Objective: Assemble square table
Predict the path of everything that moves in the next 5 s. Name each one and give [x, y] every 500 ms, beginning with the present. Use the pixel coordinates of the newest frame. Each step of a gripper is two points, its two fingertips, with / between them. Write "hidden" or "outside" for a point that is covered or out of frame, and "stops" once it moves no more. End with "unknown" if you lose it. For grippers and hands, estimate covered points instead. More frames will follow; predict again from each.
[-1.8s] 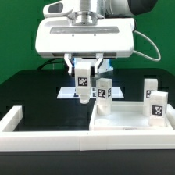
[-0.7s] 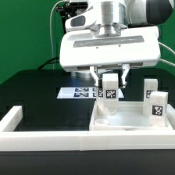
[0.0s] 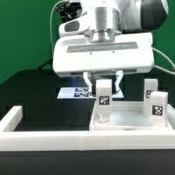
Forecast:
white table leg: [104, 100] [101, 104] [105, 104] stops
gripper: [96, 94]/[111, 94] [93, 100]/[107, 99] [96, 100]/[111, 99] [96, 99]/[111, 99] [89, 102]/[120, 100] [86, 92]/[118, 89] [91, 94]/[123, 89] [93, 98]/[124, 91] [92, 98]/[123, 91] [87, 97]/[119, 93] [93, 98]/[113, 95]

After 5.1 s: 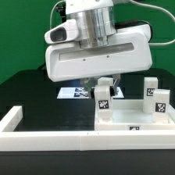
white table leg: [104, 104] [105, 104] [106, 104] [109, 104] [111, 104] [111, 105] [111, 105] [111, 105] [113, 105] [112, 105] [110, 105]
white square tabletop with attached legs: [133, 115] [135, 115] [135, 116] [136, 117] stops
gripper: [96, 97]/[110, 96] [97, 97]/[111, 96] [99, 97]/[110, 97] [108, 97]/[115, 98] [113, 97]/[117, 99] [103, 98]/[121, 100] [99, 99]/[126, 99] [100, 100]/[133, 97] [102, 100]/[126, 97] [105, 100]/[119, 98] [104, 100]/[118, 100]

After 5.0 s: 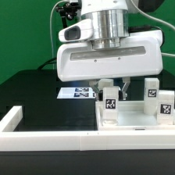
gripper: [104, 100]/[118, 100] [104, 100]/[116, 101] [107, 100]/[115, 101] [107, 99]/[119, 102] [102, 99]/[131, 99] [98, 100]/[131, 98] [97, 103]/[127, 99] [104, 102]/[120, 100] [104, 101]/[118, 100] [101, 101]/[115, 101] [102, 101]/[111, 102]

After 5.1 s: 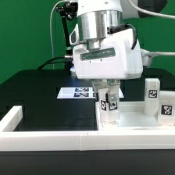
gripper: [102, 101]/[110, 102] [100, 101]/[116, 103] [99, 101]/[129, 101] [99, 102]/[131, 100] [93, 101]/[124, 99] [102, 101]/[116, 100] [101, 101]/[116, 100] [101, 102]/[114, 101] [102, 101]/[112, 102] [105, 101]/[110, 102] [100, 100]/[115, 103]

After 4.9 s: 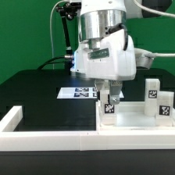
gripper: [102, 100]/[113, 103] [97, 100]/[124, 101] [95, 101]/[128, 101] [94, 101]/[125, 100] [102, 101]/[116, 101] [103, 101]/[117, 101] [103, 101]/[112, 102] [107, 100]/[111, 103] [104, 99]/[117, 104] [96, 100]/[124, 103] [94, 101]/[127, 101]

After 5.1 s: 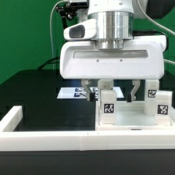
gripper: [94, 101]/[126, 101] [96, 101]/[119, 101] [100, 101]/[115, 101] [101, 101]/[114, 102] [104, 101]/[111, 103] [106, 101]/[109, 103] [103, 99]/[116, 104] [98, 100]/[124, 103] [96, 100]/[129, 101] [96, 101]/[122, 101] [102, 101]/[116, 101]

